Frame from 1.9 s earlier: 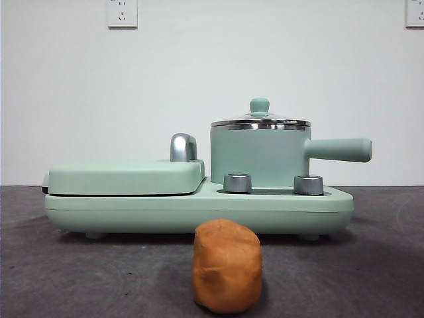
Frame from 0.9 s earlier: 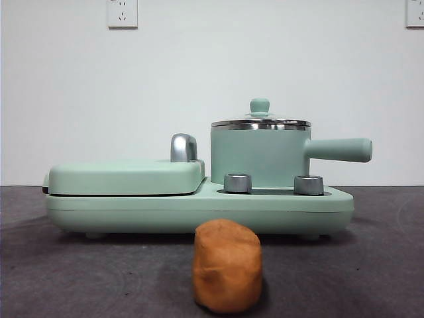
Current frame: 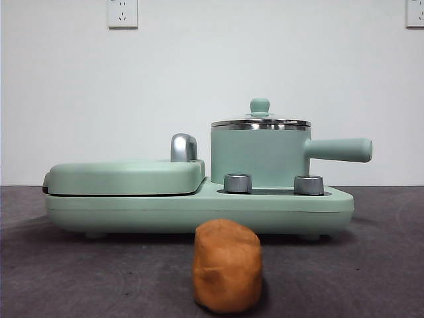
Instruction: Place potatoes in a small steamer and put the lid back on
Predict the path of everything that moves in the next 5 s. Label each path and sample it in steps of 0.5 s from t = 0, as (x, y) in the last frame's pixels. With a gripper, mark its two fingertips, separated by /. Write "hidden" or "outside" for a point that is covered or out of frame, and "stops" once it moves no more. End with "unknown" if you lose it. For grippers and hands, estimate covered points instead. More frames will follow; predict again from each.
glass lid with green knob: (260, 118) (260, 118) (260, 118) (260, 118) (260, 118) (260, 118) (260, 118) (260, 118) (260, 118) (261, 113) (261, 82)
left gripper: outside (66, 22)/(83, 0) (104, 26)/(130, 0) (163, 35)/(203, 5) (215, 72)/(259, 53) (237, 99)/(280, 90) (244, 108)/(281, 102) (248, 113)/(279, 110) (252, 112)/(270, 111) (251, 104)/(270, 103) (250, 71)/(269, 69)

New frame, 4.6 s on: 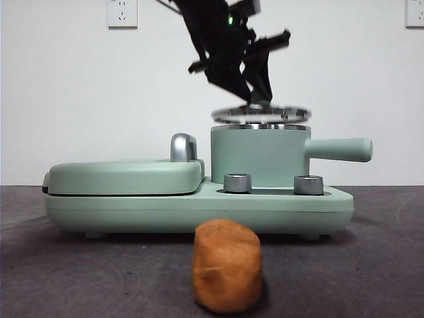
glass lid with green knob: (261, 112) (260, 73) (216, 59) (172, 48) (156, 52) (150, 53) (147, 54) (147, 54) (149, 54) (165, 51) (210, 59)
orange-brown potato: (227, 266) (227, 266) (227, 266) (227, 266) (227, 266) (226, 132) (269, 78) hidden hidden hidden hidden
left gripper: (251, 102)/(270, 101) (249, 62)/(268, 60) (205, 44)/(225, 43) (162, 32)/(182, 32) (147, 35)/(168, 36) (140, 36)/(162, 37) (137, 36)/(158, 38) (138, 35)/(159, 37) (140, 35)/(161, 37) (155, 32)/(176, 32) (199, 40)/(220, 39)
right gripper: outside outside outside (168, 156)/(258, 179) (187, 292)/(262, 283) (196, 142)/(250, 143) (250, 85)/(284, 90) (251, 119)/(284, 122) (247, 134)/(286, 139) (271, 69)/(326, 80) (370, 20)/(399, 30)

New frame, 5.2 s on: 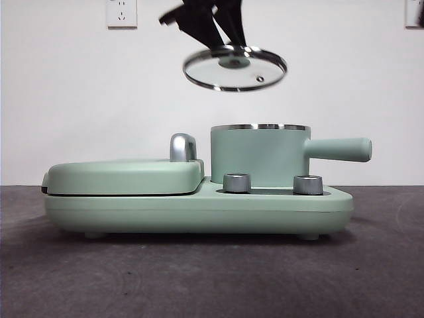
glass lid with green knob: (235, 68) (256, 106) (262, 113) (263, 116) stops
left gripper: (224, 50)/(244, 48) (246, 92)/(266, 92) (252, 106)/(272, 105) (252, 110)/(272, 109) (251, 113)/(271, 111) (237, 111)/(273, 103) outside outside outside outside outside

